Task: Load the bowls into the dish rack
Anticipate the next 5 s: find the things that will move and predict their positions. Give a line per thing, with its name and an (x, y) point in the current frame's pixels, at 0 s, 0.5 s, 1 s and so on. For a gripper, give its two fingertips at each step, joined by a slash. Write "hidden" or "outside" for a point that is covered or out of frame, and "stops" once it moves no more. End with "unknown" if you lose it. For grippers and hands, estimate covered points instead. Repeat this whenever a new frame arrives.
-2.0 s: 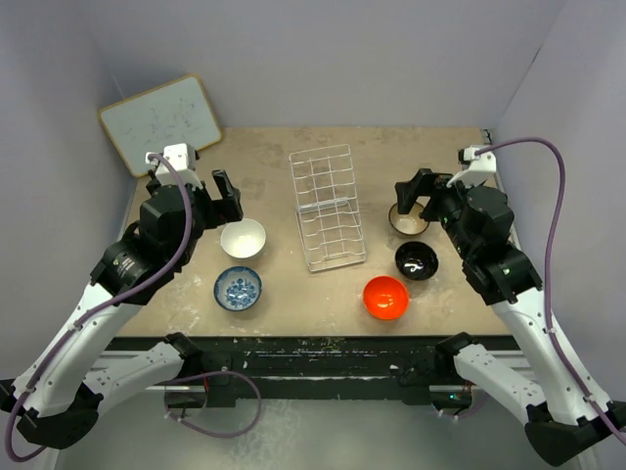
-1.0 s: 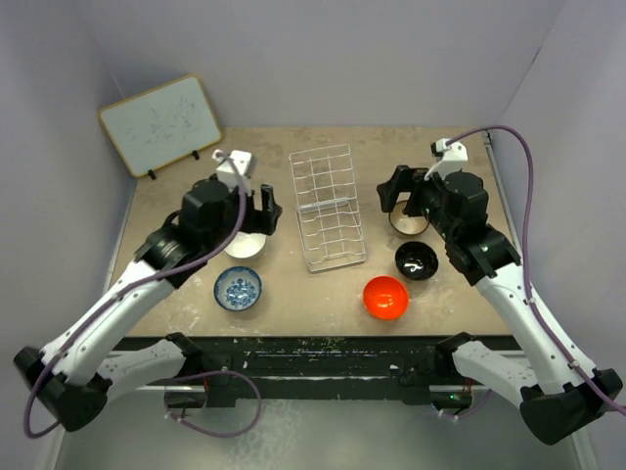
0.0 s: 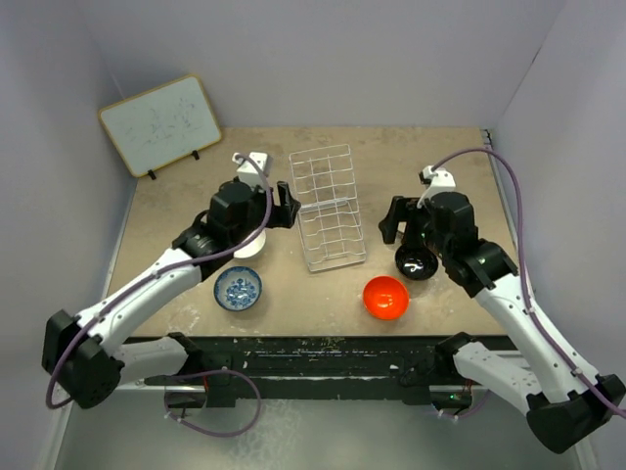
orange bowl: (385, 298) (385, 298) (385, 298) (385, 297) (385, 295) (385, 293) (382, 287) (349, 260) (345, 246) (365, 238) (375, 260)
robot's left gripper: (270, 199)/(297, 204) (231, 209)/(260, 213) (218, 220)/(247, 224) (207, 228)/(237, 232) (202, 232)/(232, 236) (200, 235)/(230, 239) (197, 233)/(228, 237) (196, 228)/(227, 232) (200, 225)/(231, 229) (203, 219)/(234, 223) (216, 216)/(246, 220)
robot's right gripper: (380, 224)/(410, 223) (374, 275)/(395, 276) (355, 294)/(376, 295) (357, 291)/(370, 292) (358, 292)/(365, 293) (364, 286)/(364, 286) (363, 278)/(363, 278) (340, 252)/(340, 252) (340, 238)/(340, 239) (356, 230)/(356, 230) (359, 260)/(359, 260)

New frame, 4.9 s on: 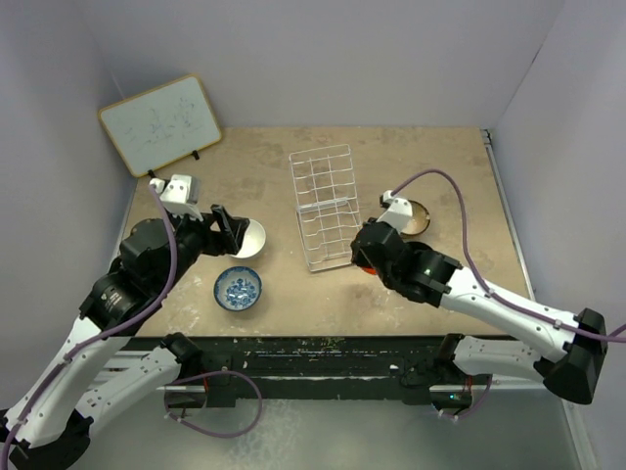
orange bowl: (373, 256) (382, 278) (387, 292) stops
robot's left gripper: (215, 215)/(246, 220) (210, 218)/(240, 223) (203, 223)/(233, 228) (203, 223)/(234, 228) (198, 224)/(229, 229) (192, 225)/(224, 229) (185, 228)/(218, 231) (183, 229)/(215, 232) (181, 231)/(213, 234) stops
robot's right gripper: (354, 243)/(355, 243) (364, 288)/(364, 288) (353, 287)/(379, 288) (340, 257)/(374, 259) (349, 164)/(379, 172) (348, 137)/(370, 146) (344, 134)/(362, 144) (366, 132)/(387, 147) (370, 141)/(397, 154) (355, 164)/(384, 170) (353, 172)/(381, 175)

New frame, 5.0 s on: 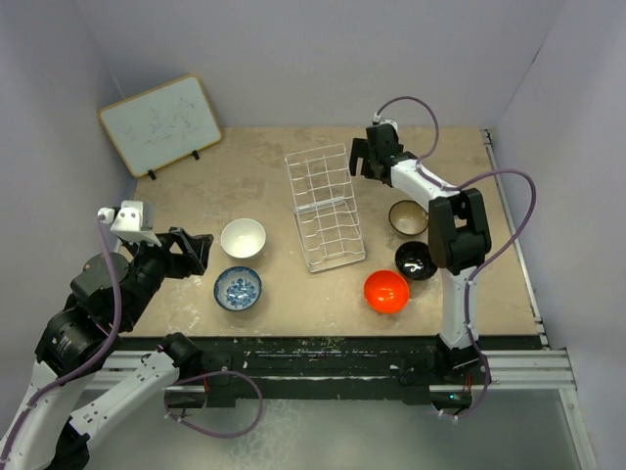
orange bowl: (386, 292) (386, 292) (386, 292) (386, 292) (386, 292) (386, 292) (386, 292) (386, 292) (382, 282) (350, 260) (324, 239)
white wire dish rack: (325, 208) (314, 208) (299, 209) (292, 212) stops
robot's left gripper: (176, 233)/(210, 235) (168, 237)/(202, 239) (156, 243)/(190, 244) (151, 245)/(186, 246) (146, 248)/(181, 248) (154, 244)/(189, 245) (174, 241)/(208, 244) (172, 243)/(206, 247) (171, 246)/(204, 250) (168, 242)/(202, 247) (172, 239)/(206, 244)
robot's right gripper: (354, 171)/(382, 174) (335, 190)/(362, 189) (305, 185)/(331, 182) (287, 184)/(313, 180) (308, 172)/(337, 174) (359, 184)/(391, 189) (358, 262)/(386, 264) (353, 278)/(373, 280) (362, 279)/(362, 279) (333, 245)/(333, 245) (320, 237)/(320, 237)

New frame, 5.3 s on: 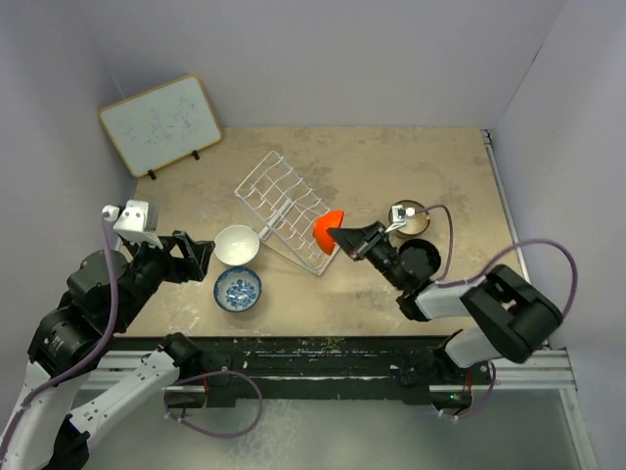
orange bowl: (328, 232) (326, 234) (320, 233) (303, 219) (295, 211) (289, 207) (284, 208) (286, 212) (287, 218) (286, 218) (284, 193)
white wire dish rack: (290, 212) (288, 212) (284, 210) (266, 198) (256, 193) (256, 193) (256, 193) (255, 194) (253, 194) (248, 190) (240, 177)
robot's right gripper: (328, 229)/(328, 229) (327, 236)/(327, 236) (323, 229)/(323, 229) (300, 212)/(300, 212) (297, 201)/(297, 201) (290, 202)/(290, 202) (290, 203)/(290, 203) (291, 208)/(291, 208) (287, 211)/(287, 211) (289, 213)/(289, 214) (288, 184)/(288, 184)

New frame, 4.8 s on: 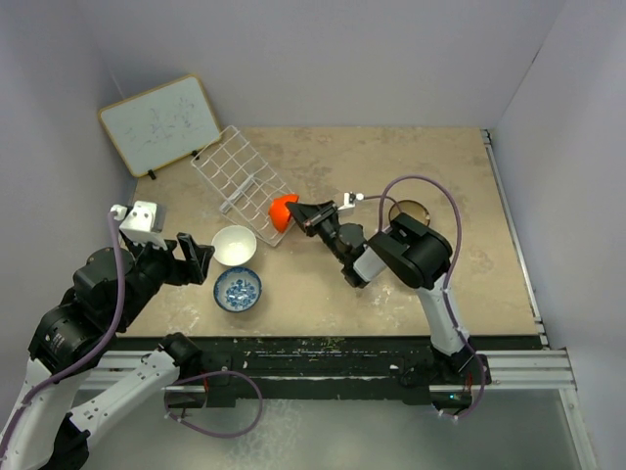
orange bowl: (283, 212) (281, 192) (276, 193) (272, 192) (274, 195) (275, 193) (265, 189) (267, 191) (269, 194) stops
white wire dish rack: (244, 185) (237, 176) (234, 176) stops
robot's left gripper: (177, 241)/(211, 247) (178, 240)/(212, 246) (184, 236)/(218, 242) (186, 236)/(220, 242) (186, 236)/(220, 243) (188, 235)/(222, 242) (190, 234)/(223, 241) (190, 234)/(224, 241) stops
robot's right gripper: (288, 203)/(288, 203) (285, 184)/(285, 184) (280, 181)/(280, 181) (275, 184)/(275, 184) (278, 188)/(278, 188) (280, 184)/(280, 184) (272, 181)/(272, 181) (273, 181)/(273, 182) (274, 186)/(274, 186) (273, 185)/(272, 189) (278, 195)/(276, 202)

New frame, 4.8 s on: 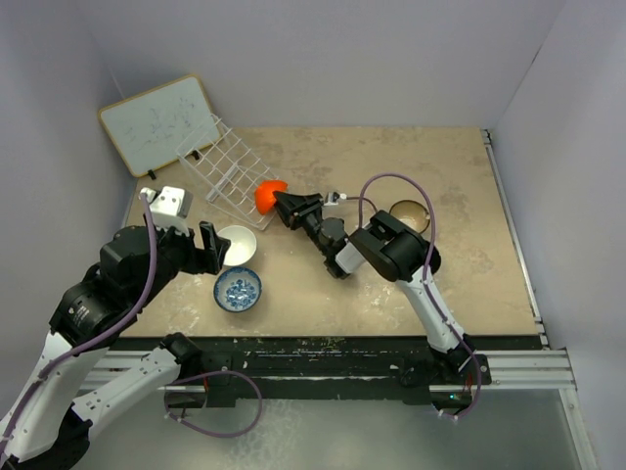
blue patterned bowl: (238, 289) (238, 289) (238, 289) (238, 289) (238, 289) (238, 289) hidden hidden hidden hidden (236, 252)
robot's left gripper: (195, 234)/(228, 241) (196, 231)/(229, 238) (196, 225)/(232, 232) (188, 219)/(228, 228) (145, 204)/(188, 211) (128, 213)/(172, 218) (112, 218)/(156, 222) stops
robot's right gripper: (275, 192)/(274, 199) (288, 204)/(287, 214) (295, 200)/(295, 208) (289, 195)/(291, 199) (264, 216)/(287, 210) (233, 307)/(249, 289) (223, 316)/(233, 298) (226, 316)/(231, 305) (229, 315)/(231, 309) (231, 309)/(231, 309) (234, 265)/(234, 265)

